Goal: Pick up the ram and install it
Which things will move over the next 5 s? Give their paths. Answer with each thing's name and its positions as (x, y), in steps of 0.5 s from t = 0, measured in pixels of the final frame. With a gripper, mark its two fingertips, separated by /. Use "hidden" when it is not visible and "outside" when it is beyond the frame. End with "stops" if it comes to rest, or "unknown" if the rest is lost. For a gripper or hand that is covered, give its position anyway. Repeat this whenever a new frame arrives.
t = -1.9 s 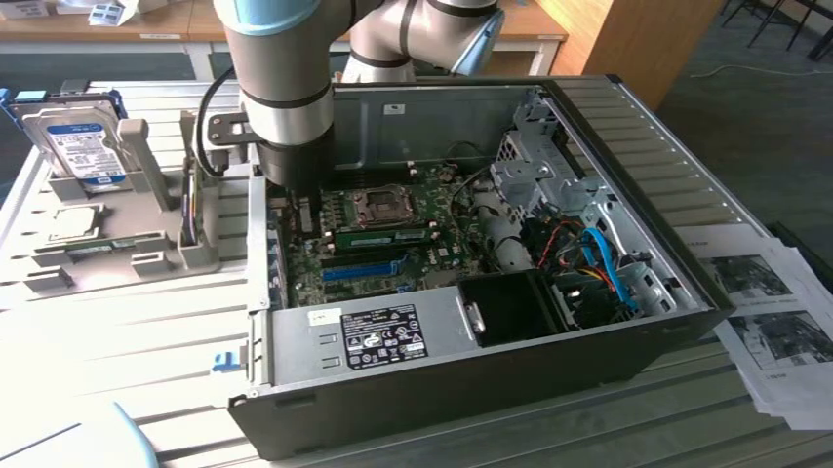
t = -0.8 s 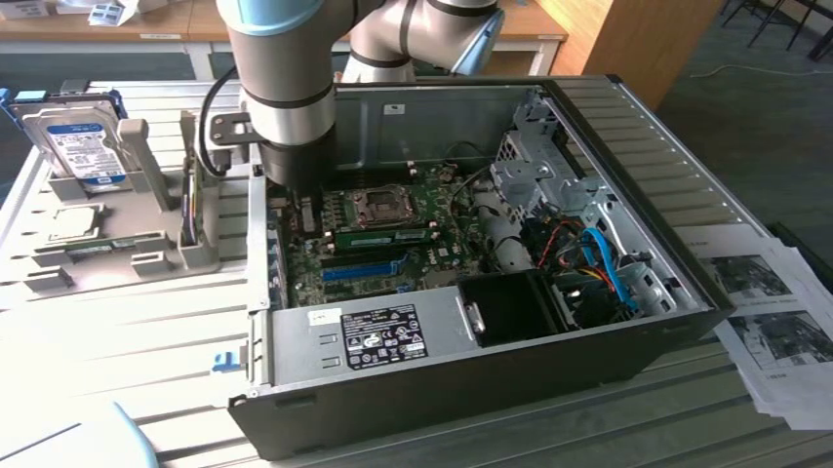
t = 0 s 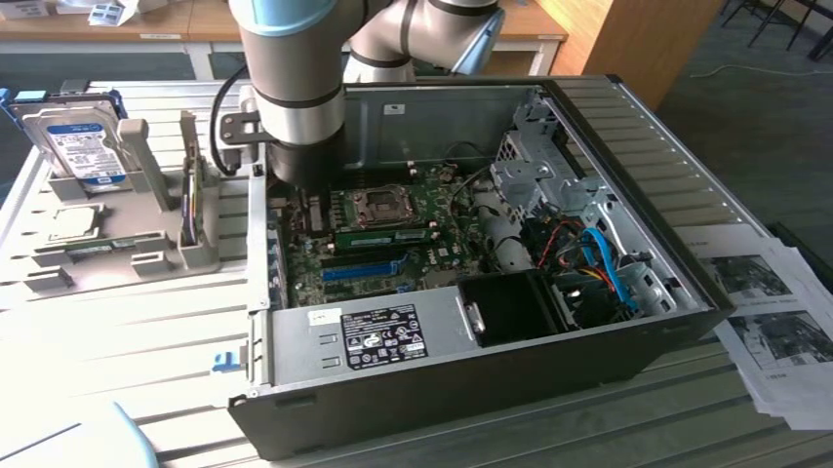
robot gripper: (319, 237)/(318, 231) (324, 236)/(322, 231) (329, 236)/(327, 230) (334, 234)/(332, 229) (338, 234)/(337, 229) (343, 233)/(342, 228) (349, 232)/(348, 227) (355, 231)/(353, 226) stops

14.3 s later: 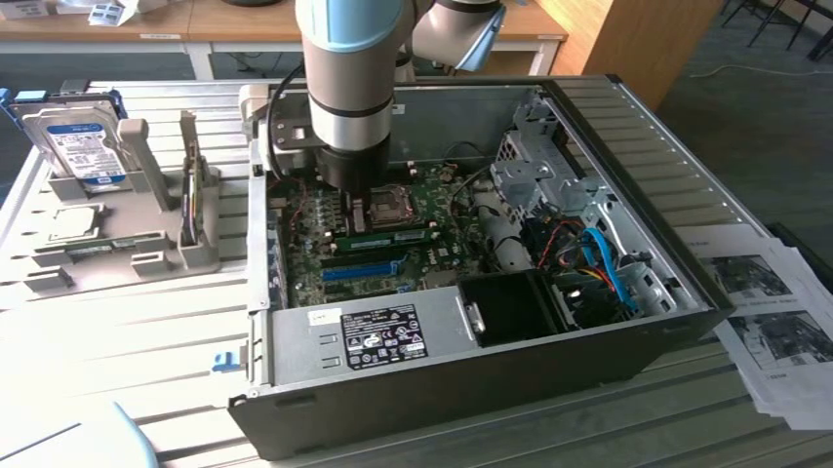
robot gripper: (359, 237)/(358, 231) (360, 235)/(359, 229) (361, 233)/(360, 227) (362, 230)/(361, 225) (364, 228)/(362, 223) (366, 226)/(364, 221) (367, 224)/(365, 219) (367, 223)/(366, 218) (367, 222)/(366, 217) (367, 217)/(365, 212) (367, 212)/(365, 206)

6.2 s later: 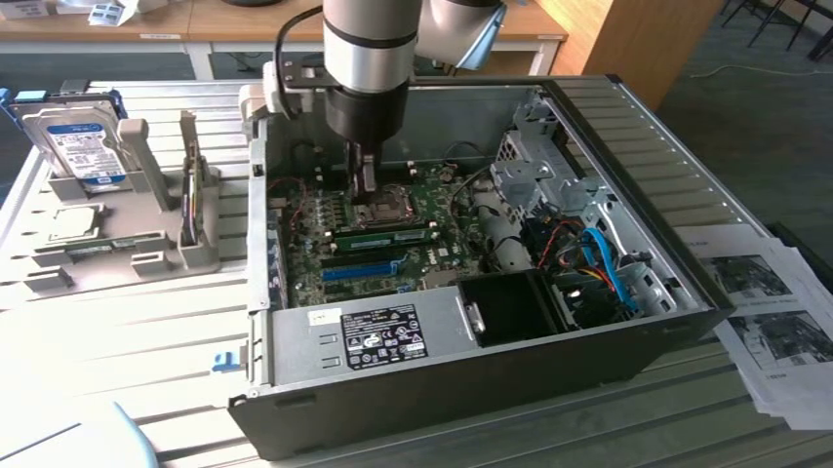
robot gripper: (367, 199)/(363, 194) (368, 195)/(363, 191) (368, 192)/(364, 188) (369, 189)/(364, 184) (371, 186)/(366, 182) (380, 185)/(374, 181) (389, 184)/(382, 180) (397, 182)/(390, 179) (403, 182)/(394, 178) stops

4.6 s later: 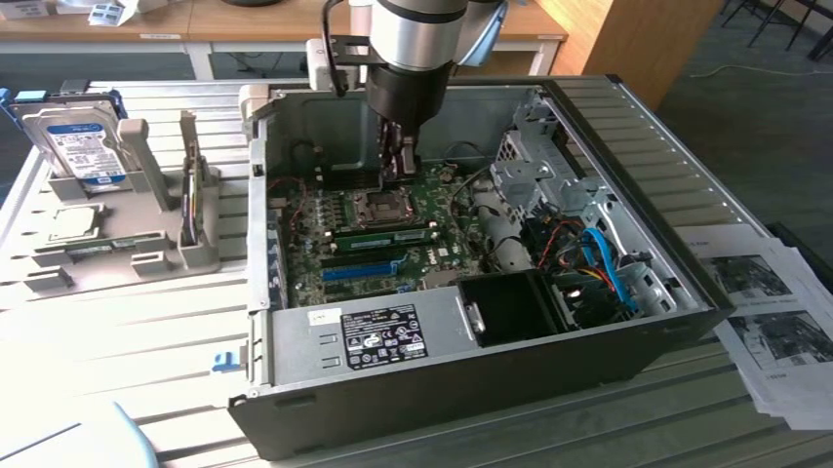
robot gripper: (406, 181)/(397, 177) (407, 176)/(397, 173) (407, 172)/(398, 169) (408, 168)/(398, 165) (409, 163)/(398, 161) (409, 162)/(398, 159) (409, 162)/(398, 159) (409, 161)/(398, 159) (408, 161)/(398, 159) stops

